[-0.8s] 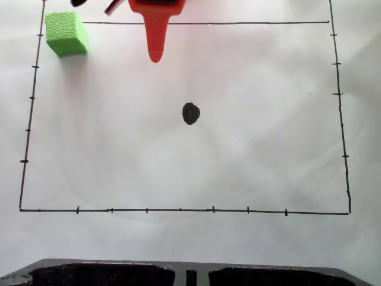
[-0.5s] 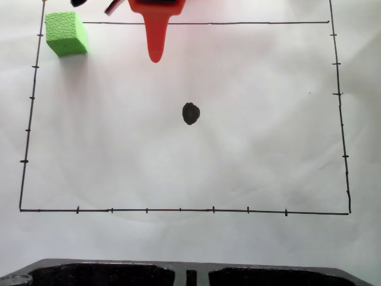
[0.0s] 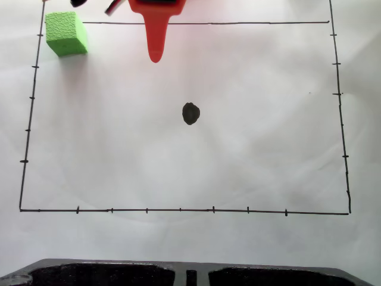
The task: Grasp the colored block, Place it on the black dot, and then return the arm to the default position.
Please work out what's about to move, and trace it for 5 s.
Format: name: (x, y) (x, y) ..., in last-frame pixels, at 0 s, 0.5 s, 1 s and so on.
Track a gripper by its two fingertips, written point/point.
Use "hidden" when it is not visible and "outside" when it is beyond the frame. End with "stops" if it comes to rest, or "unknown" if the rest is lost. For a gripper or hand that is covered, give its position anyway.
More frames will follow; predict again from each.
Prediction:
green foam block: (67, 34) (67, 34) (67, 34) (67, 34) (67, 34) (67, 34) (67, 34) (67, 34) (64, 32) (92, 50) (128, 74)
orange robot gripper: (155, 61)/(156, 55) (135, 40)/(138, 26) (84, 21)/(90, 9) (12, 2)/(21, 0) (30, 20)/(36, 6) (49, 37)/(51, 13) (67, 55)/(65, 19) (70, 54)/(67, 24) (64, 49)/(62, 22) (90, 68)/(90, 40) (126, 94)/(127, 63)

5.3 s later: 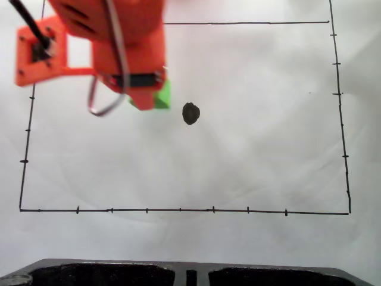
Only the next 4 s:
green foam block: (150, 88) (193, 107) (193, 111) stops
orange robot gripper: (147, 109)/(149, 76) (194, 126)/(189, 94) (196, 128)/(190, 97) (195, 130)/(189, 97) (178, 101)/(175, 68) (161, 72)/(161, 40) (144, 45)/(147, 15) (131, 22)/(135, 3) (136, 55)/(138, 33)

